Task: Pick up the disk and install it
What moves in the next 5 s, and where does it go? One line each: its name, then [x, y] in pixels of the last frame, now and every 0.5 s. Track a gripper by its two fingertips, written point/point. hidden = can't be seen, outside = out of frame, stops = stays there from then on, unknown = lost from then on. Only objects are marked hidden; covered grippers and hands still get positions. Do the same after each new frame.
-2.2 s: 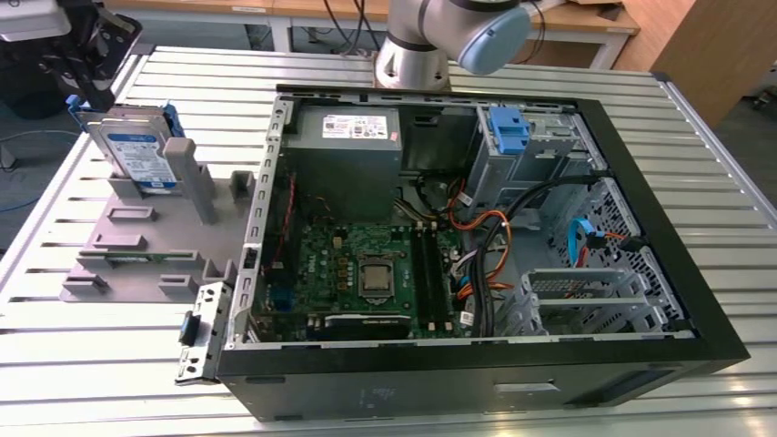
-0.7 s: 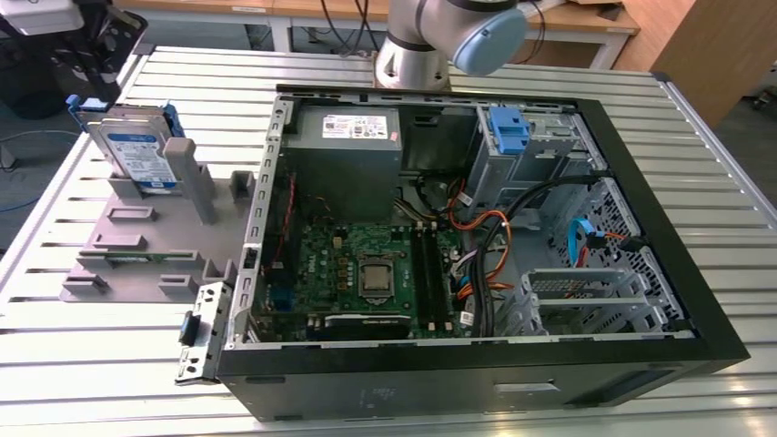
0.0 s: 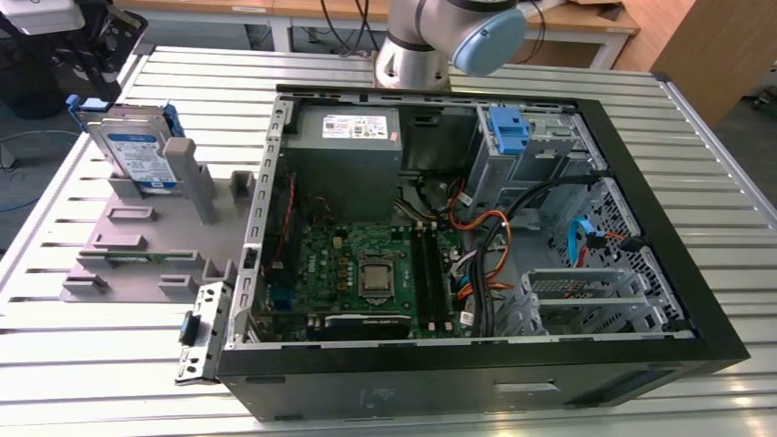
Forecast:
black robot gripper: [104, 102]/[115, 97] [106, 103]/[117, 98] [107, 103]/[118, 98] [109, 103]/[119, 98] [111, 103]/[122, 98] [114, 104]/[124, 100] [114, 104]/[124, 100] [115, 105]/[124, 100] [115, 106]/[125, 101] stops

